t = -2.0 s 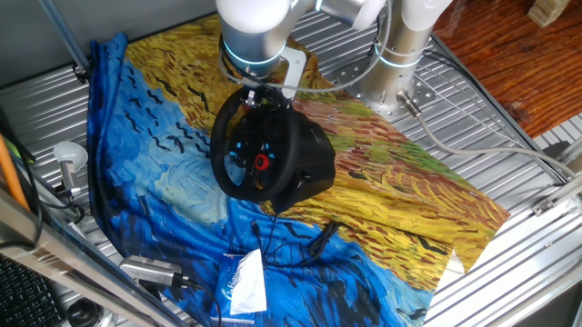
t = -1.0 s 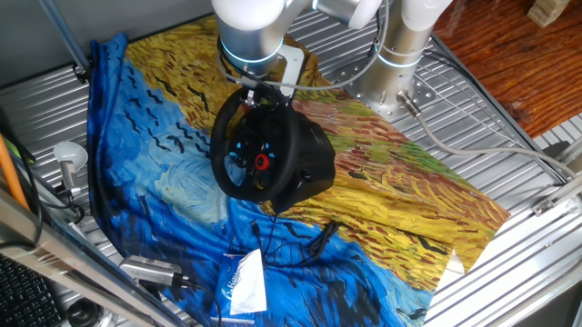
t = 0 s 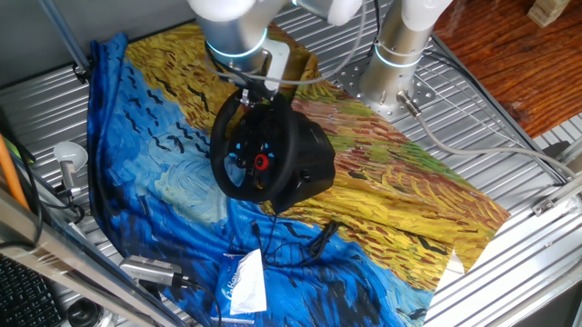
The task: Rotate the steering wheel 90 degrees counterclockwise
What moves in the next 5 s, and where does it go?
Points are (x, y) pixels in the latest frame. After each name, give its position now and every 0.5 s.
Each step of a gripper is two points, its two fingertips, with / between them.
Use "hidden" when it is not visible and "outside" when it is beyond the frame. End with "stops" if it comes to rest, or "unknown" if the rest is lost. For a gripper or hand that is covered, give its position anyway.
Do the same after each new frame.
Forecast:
gripper: (258, 88)/(255, 98) (259, 89)/(255, 99) (257, 90)/(254, 99) (253, 91)/(250, 101) (250, 93)/(248, 102) (247, 94)/(245, 103) (245, 95)/(243, 104) (243, 96)/(241, 105) (242, 98)/(240, 106) (237, 102)/(236, 109) (238, 103)/(236, 110)

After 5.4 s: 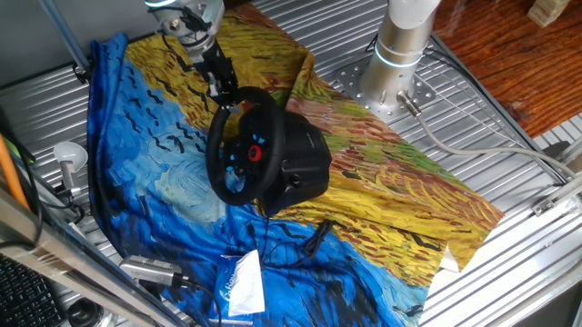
gripper: (237, 104)/(235, 111) (237, 103)/(235, 114) (238, 102)/(235, 114) (238, 97)/(234, 113) (239, 89)/(234, 110) (241, 83)/(233, 106) (245, 85)/(235, 101) (251, 86)/(245, 90) (252, 85)/(252, 85) (251, 82)/(251, 82) (239, 83)/(239, 83)

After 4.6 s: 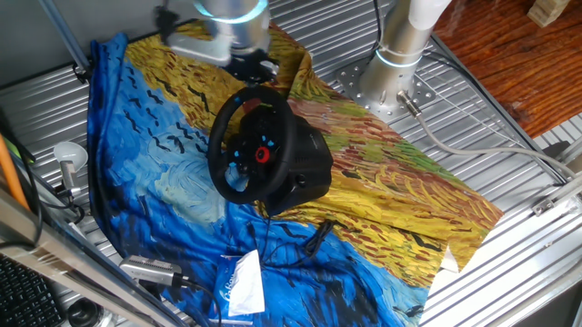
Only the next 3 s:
gripper: (250, 82)/(250, 82) (238, 83)/(238, 83) (235, 84)/(235, 84) (235, 87)/(235, 87) stops

